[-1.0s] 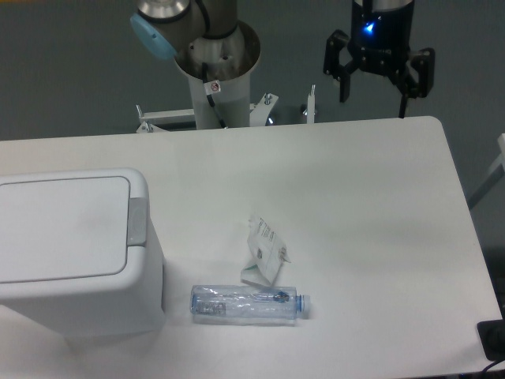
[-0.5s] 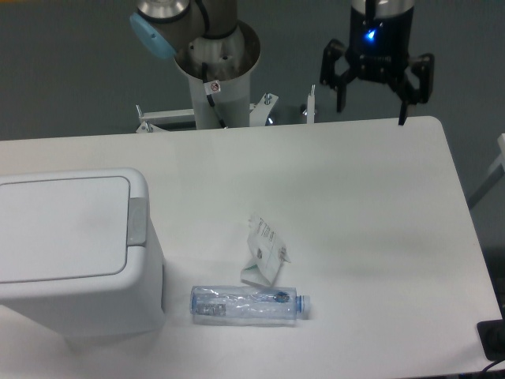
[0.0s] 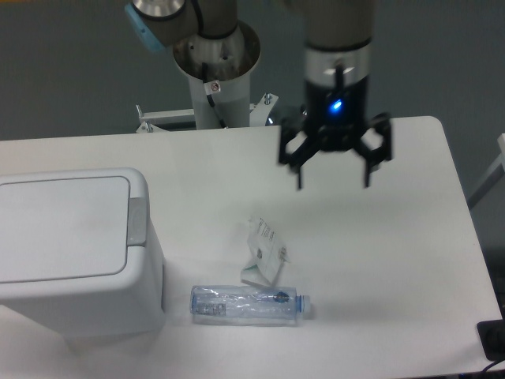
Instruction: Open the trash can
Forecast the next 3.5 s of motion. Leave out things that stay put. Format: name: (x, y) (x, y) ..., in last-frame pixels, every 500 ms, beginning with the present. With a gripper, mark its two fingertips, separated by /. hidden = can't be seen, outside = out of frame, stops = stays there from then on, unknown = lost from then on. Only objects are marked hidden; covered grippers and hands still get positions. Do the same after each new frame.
white trash can lid: (63, 228) (63, 228) (63, 228) (63, 228) (63, 228) (63, 228) (34, 225) (6, 221)
gripper: (368, 186)/(307, 190) (254, 210)/(193, 214) (220, 218)/(161, 221) (216, 220)/(158, 223) (202, 221)/(143, 223) (203, 223)/(144, 225) (204, 226)/(146, 228) (246, 213)/(180, 216)

